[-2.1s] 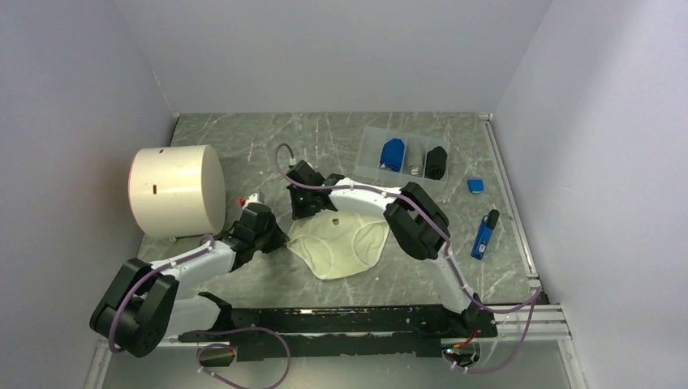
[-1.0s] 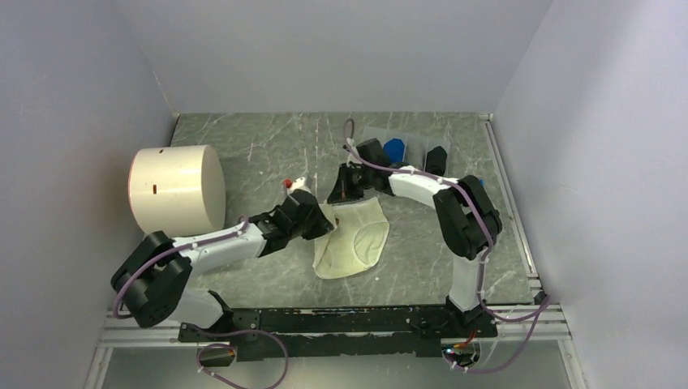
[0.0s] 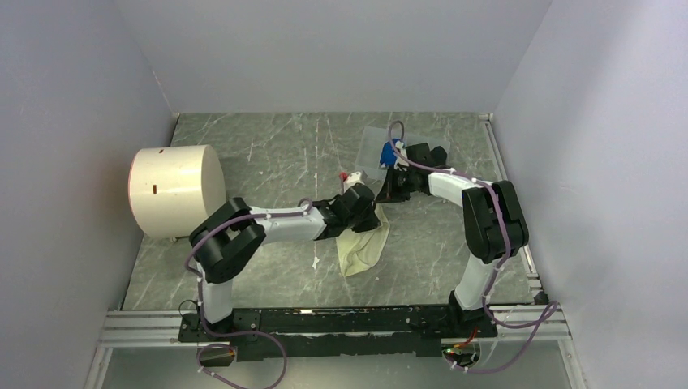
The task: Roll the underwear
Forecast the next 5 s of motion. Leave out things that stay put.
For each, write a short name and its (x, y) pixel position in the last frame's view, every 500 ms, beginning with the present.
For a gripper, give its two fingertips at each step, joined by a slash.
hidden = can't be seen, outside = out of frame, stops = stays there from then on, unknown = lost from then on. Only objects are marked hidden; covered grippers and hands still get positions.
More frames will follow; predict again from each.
robot's left gripper: (380, 223)/(380, 223) (383, 228)/(392, 226) (365, 231)/(382, 230) (350, 258)/(365, 262) (354, 262)/(371, 270) (353, 263)/(362, 268) (359, 268)/(360, 269) (363, 269)/(365, 270) (362, 274)/(370, 279) (330, 254)/(348, 257) (314, 272)/(331, 270)
robot's right gripper: (377, 200)/(377, 200) (377, 196)/(385, 198) (384, 201)/(394, 204) (374, 237)/(383, 239) (380, 226)/(390, 229) (387, 223)/(387, 223) (390, 217)/(390, 217) (388, 219)/(390, 220) (391, 215)/(401, 218) (378, 229)/(379, 229) (370, 220)/(374, 220)

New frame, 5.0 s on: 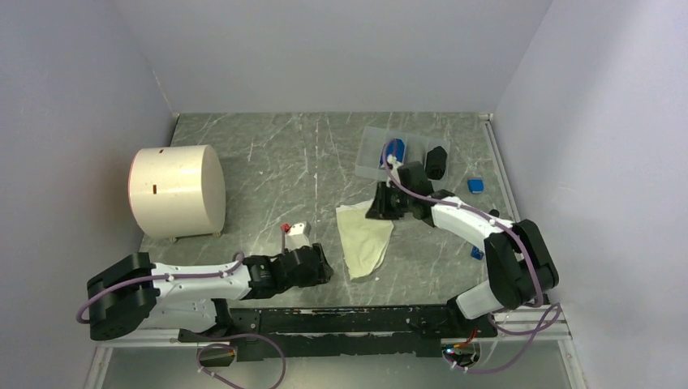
pale yellow underwear: (363, 234) (363, 236) (363, 236) (363, 236) (362, 238) (361, 239) (359, 242) (352, 245) (347, 248) stops
robot's left gripper: (316, 273)/(333, 270) (336, 279)/(349, 275) (347, 286)/(358, 283) (349, 282)/(364, 278) (348, 274)/(355, 271) (352, 273)/(352, 273) (347, 276)/(347, 276) (336, 280)/(336, 280) (319, 284)/(320, 283) (307, 283)/(319, 282) (309, 262)/(325, 262)
robot's right gripper: (366, 216)/(370, 216) (338, 209)/(344, 207) (335, 214)/(341, 211) (337, 212)/(340, 210) (336, 212)/(340, 211) (336, 212)/(338, 211) (335, 211)/(335, 210) (318, 207)/(331, 205) (362, 209)/(378, 209) (363, 215)/(365, 215) (366, 223)/(367, 223)

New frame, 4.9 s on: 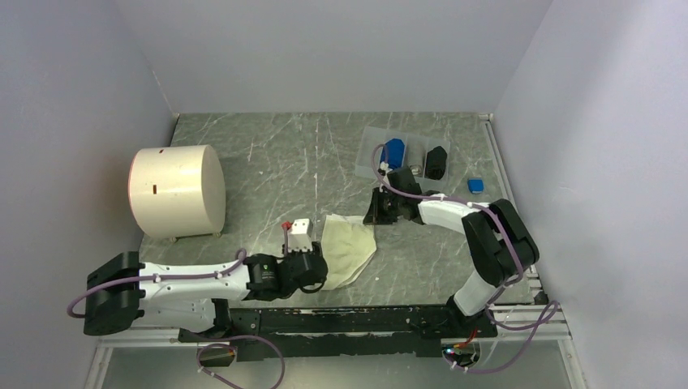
robot's left gripper: (310, 266)/(325, 265) (324, 243)/(339, 244) (351, 232)/(354, 232) (351, 232)/(353, 232) (355, 221)/(360, 221) (357, 223)/(362, 223) (357, 207)/(367, 208) (351, 230)/(355, 231) (351, 229)/(355, 229) (338, 216)/(350, 215) (301, 213)/(316, 210)
robot's right gripper: (364, 221)/(365, 222) (368, 215)/(370, 215) (374, 228)/(375, 228) (370, 244)/(370, 244) (372, 231)/(373, 231) (375, 236)/(378, 236) (371, 239)/(381, 241) (370, 241)/(376, 242) (369, 238)/(370, 239) (366, 232)/(366, 232) (356, 233)/(357, 233)

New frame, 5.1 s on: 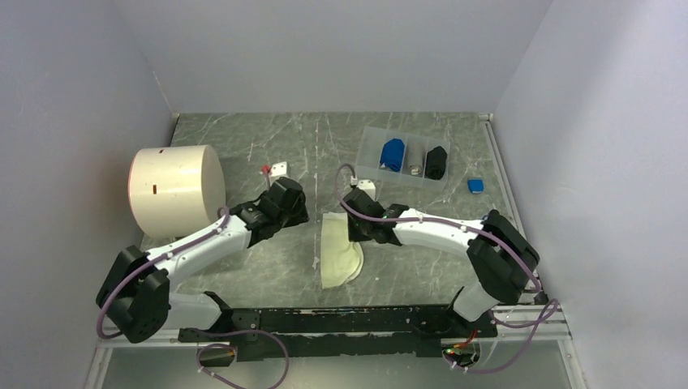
robot's left gripper: (291, 214)/(306, 211) (284, 218)/(298, 215) (283, 219)/(297, 215) (284, 220)/(298, 216) (283, 219)/(297, 215) (298, 223)/(310, 220) (300, 230)/(311, 227) (302, 233)/(315, 230) (319, 217)/(331, 215) stops
robot's right gripper: (352, 233)/(352, 233) (337, 234)/(337, 234) (331, 237)/(332, 237) (323, 236)/(325, 235) (315, 235)/(327, 232) (342, 207)/(344, 207) (323, 220)/(324, 220) (331, 212)/(333, 211) (360, 224)/(365, 224) (363, 228)/(368, 229) (359, 233)/(365, 233)

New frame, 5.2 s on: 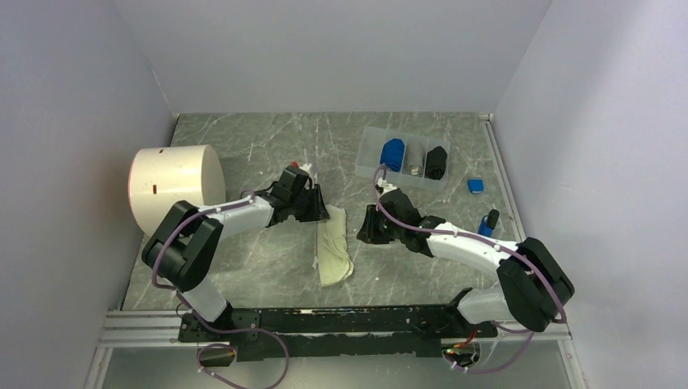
robot's left gripper: (322, 217)/(329, 217) (323, 222)/(329, 222) (324, 222)/(332, 222) (322, 221)/(330, 220) (326, 220)/(332, 220) (326, 220)/(333, 220) (329, 223)/(330, 223) (323, 218)/(324, 218) (316, 224)/(316, 224) stops
robot's right gripper: (358, 236)/(363, 236) (357, 236)/(363, 236) (357, 237)/(362, 237) (356, 237)/(362, 237) (356, 238)/(361, 237) (355, 236)/(361, 236) (355, 236)/(361, 236) (352, 234)/(358, 234) (346, 230)/(352, 230) (327, 213)/(328, 213) (318, 212)/(318, 212)

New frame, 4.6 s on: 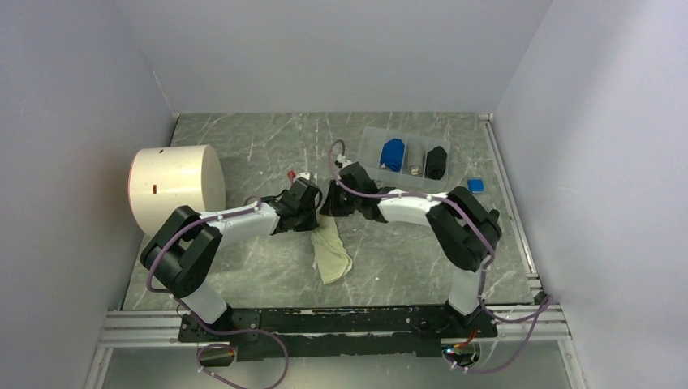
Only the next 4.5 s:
pale yellow underwear: (330, 247) (332, 245) (332, 245) (332, 245) (331, 243) (332, 239) (335, 235) (338, 233) (342, 232) (344, 231)
robot's left gripper: (314, 225)/(314, 225) (313, 226)/(313, 226) (312, 226)/(313, 226) (304, 226)/(317, 224) (286, 210)/(304, 206) (275, 206)/(294, 200) (283, 204)/(302, 201) (310, 198)/(330, 201) (329, 202)/(343, 209) (327, 207)/(340, 214)
robot's right gripper: (322, 212)/(322, 212) (318, 212)/(318, 212) (321, 205)/(321, 205) (322, 210)/(323, 210) (334, 217)/(336, 217) (320, 273)/(321, 272) (336, 271)/(338, 270) (368, 254)/(371, 254) (369, 256)/(373, 256) (371, 249)/(375, 249)

